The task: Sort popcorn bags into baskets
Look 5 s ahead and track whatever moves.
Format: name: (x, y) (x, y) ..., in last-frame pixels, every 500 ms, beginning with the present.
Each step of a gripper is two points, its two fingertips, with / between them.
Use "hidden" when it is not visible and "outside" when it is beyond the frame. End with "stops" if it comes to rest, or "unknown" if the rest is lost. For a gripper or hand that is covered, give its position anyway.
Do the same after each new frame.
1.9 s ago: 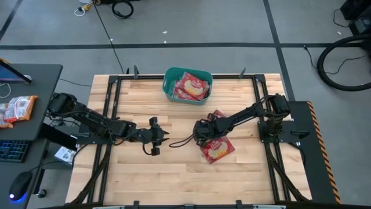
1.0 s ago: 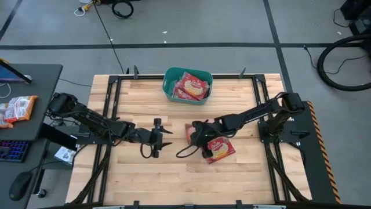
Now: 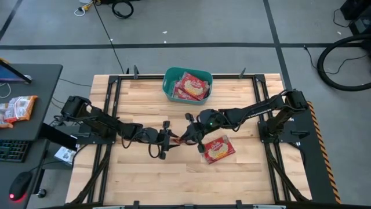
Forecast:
red popcorn bag: (183, 139) (185, 126) (187, 112) (188, 95) (194, 88) (195, 86) (196, 84) (195, 81) (194, 80) stops
robot's left gripper: (181, 138)/(180, 145) (180, 138)/(180, 139) (184, 115)/(184, 116) (187, 91)/(187, 93) (192, 80)/(192, 81) (193, 85)/(195, 90) (191, 90)/(191, 96) (193, 82)/(193, 84) (189, 79)/(189, 80) (188, 84)/(188, 91) (192, 96)/(192, 105)
robot's right gripper: (179, 141)/(179, 140) (184, 135)/(183, 133) (199, 117)/(199, 114) (206, 117)/(207, 113) (208, 118)/(209, 115) (209, 119)/(210, 116) (209, 121)/(210, 118) stops

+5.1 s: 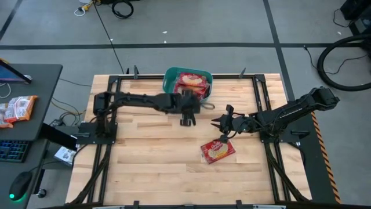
red popcorn bag: (218, 149) (218, 149) (218, 149) (218, 149) (215, 145) (211, 140) (201, 118) (188, 85) (190, 80) (193, 80) (193, 80)
robot's left gripper: (194, 101)/(193, 109) (189, 119)/(188, 125) (186, 131)/(185, 136) (186, 136)/(185, 142) (184, 136)/(183, 142) (180, 138)/(179, 143) (176, 136)/(175, 142) (168, 129)/(168, 135) (161, 123)/(162, 129) (154, 117)/(155, 123) (147, 111)/(149, 116)
robot's right gripper: (211, 124)/(212, 121) (211, 134)/(211, 130) (215, 153)/(215, 150) (221, 159)/(220, 154) (221, 161)/(219, 153) (217, 154)/(217, 153) (202, 121)/(202, 121) (193, 87)/(193, 87) (192, 82)/(193, 81) (200, 87)/(202, 81) (214, 93)/(217, 88)

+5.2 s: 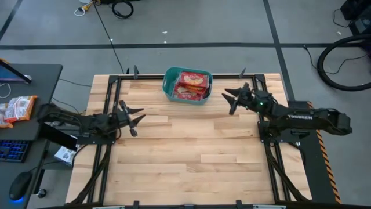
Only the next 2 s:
robot's right gripper: (221, 94)/(224, 89) (233, 94)/(236, 90) (241, 87)/(244, 84) stops

